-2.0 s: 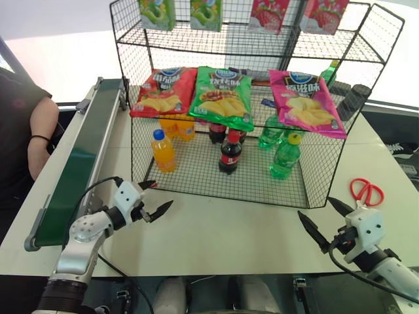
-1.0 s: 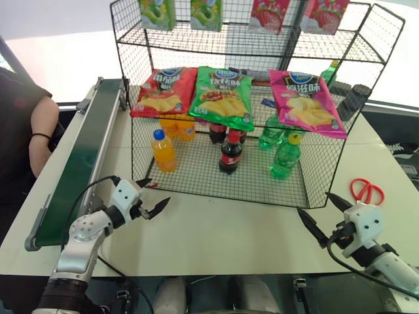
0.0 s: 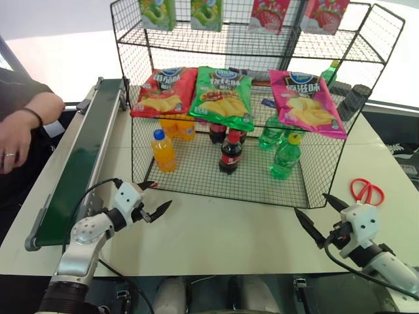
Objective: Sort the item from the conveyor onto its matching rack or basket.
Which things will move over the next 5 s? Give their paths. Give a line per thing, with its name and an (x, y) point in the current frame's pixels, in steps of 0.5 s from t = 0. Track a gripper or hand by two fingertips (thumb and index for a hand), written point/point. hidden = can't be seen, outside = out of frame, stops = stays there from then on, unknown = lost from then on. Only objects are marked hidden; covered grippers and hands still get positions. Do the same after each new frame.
green soda bottle with yellow cap: (285, 157) (285, 157) (285, 157) (280, 163) (173, 140) (84, 73) (90, 66) (93, 77) (88, 87) (83, 98) (77, 110)
left gripper: (155, 181)/(172, 200) (156, 181)/(174, 200) (155, 180)/(174, 199) (157, 177)/(175, 196) (158, 178)/(175, 197) (150, 180)/(170, 197) (121, 165)/(145, 175) (61, 166)/(92, 163) (41, 173)/(74, 165) stops
right gripper: (293, 207)/(322, 193) (292, 204)/(321, 190) (289, 203)/(316, 189) (289, 202)/(316, 187) (287, 202)/(315, 187) (284, 202)/(311, 187) (271, 197)/(296, 180) (233, 196)/(253, 173) (211, 200)/(229, 174) (209, 203)/(226, 178) (208, 206)/(224, 181)
human hand: (0, 167)/(0, 174) (107, 159)/(123, 165) (272, 154)/(295, 140) (282, 162)/(294, 153) (150, 129)/(162, 110) (62, 55)/(78, 45) (75, 52)/(85, 46) (80, 57)/(92, 52) outside outside outside

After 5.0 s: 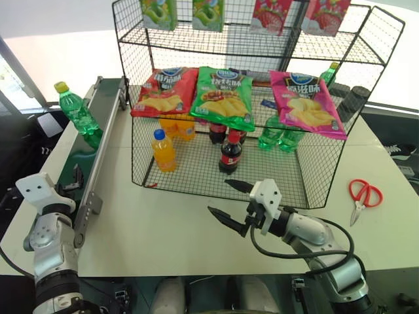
green soda bottle with yellow cap: (77, 110) (70, 125) (60, 143) (52, 159) (52, 159) (142, 154) (217, 174) (226, 176) (247, 171) (286, 165) (288, 161)
left gripper: (44, 173)/(77, 164) (48, 170)/(81, 163) (50, 166)/(83, 160) (48, 164)/(78, 159) (50, 164)/(75, 160) (133, 156)/(159, 164) (211, 171)/(221, 195) (218, 173)/(228, 200) (213, 171)/(227, 199) (204, 169)/(219, 192) (206, 170)/(222, 194)
right gripper: (208, 206)/(224, 181) (205, 208)/(222, 181) (204, 206)/(221, 179) (204, 206)/(220, 179) (204, 205)/(219, 179) (208, 199)/(221, 170) (206, 193)/(224, 164) (211, 189)/(233, 166) (233, 177)/(257, 164) (274, 162)/(299, 160) (276, 161)/(304, 159)

